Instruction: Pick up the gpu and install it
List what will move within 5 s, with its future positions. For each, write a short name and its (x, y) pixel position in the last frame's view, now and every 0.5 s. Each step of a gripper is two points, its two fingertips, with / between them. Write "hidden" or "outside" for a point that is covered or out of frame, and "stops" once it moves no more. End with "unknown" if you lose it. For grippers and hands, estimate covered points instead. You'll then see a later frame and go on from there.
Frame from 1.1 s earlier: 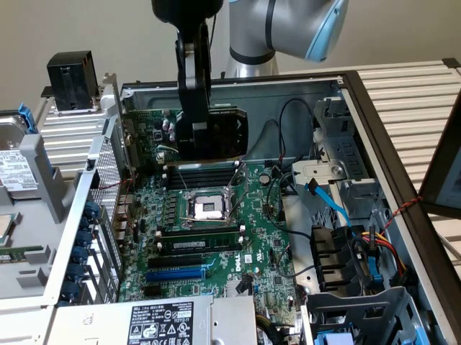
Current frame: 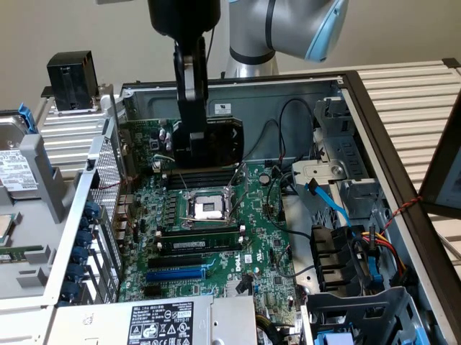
graphics card with black cooler: (179, 144) (178, 149) (176, 154) (174, 159) (173, 164) (172, 169) (172, 174) (171, 179) (171, 185) (171, 195) (171, 204)
black robot gripper: (198, 156)/(198, 149) (195, 161)/(195, 154) (192, 166)/(192, 159) (190, 172)/(190, 164) (188, 177)/(188, 169) (186, 182)/(186, 175) (185, 187)/(185, 180) (184, 192)/(184, 185) (184, 199)/(184, 192) (184, 209)/(184, 202) (184, 219)/(184, 211)

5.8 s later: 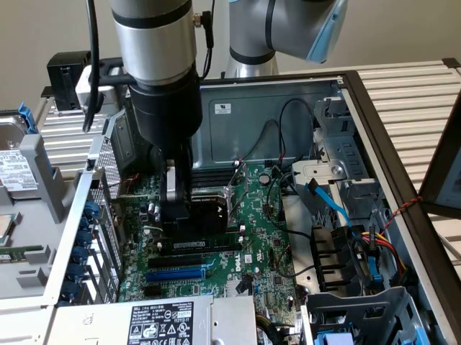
graphics card with black cooler: (170, 218) (170, 225) (169, 230) (168, 231) (168, 232) (167, 232) (167, 234) (166, 236) stops
black robot gripper: (182, 232)/(183, 225) (180, 239)/(181, 232) (179, 244)/(180, 237) (178, 245)/(179, 238) (177, 245)/(178, 238) (176, 246)/(177, 239) (175, 248)/(176, 240) stops

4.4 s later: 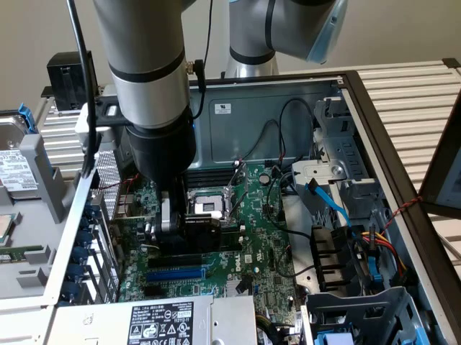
graphics card with black cooler: (166, 236) (166, 237) (166, 239) (166, 241) (166, 242) (166, 244) (166, 246) (166, 248) stops
black robot gripper: (174, 249)/(174, 241) (174, 250)/(174, 243) (174, 252)/(174, 245) (174, 254)/(174, 246) (174, 255)/(174, 248) (174, 257)/(174, 250) (174, 259)/(174, 252) (173, 262)/(174, 255) (172, 264)/(173, 256) stops

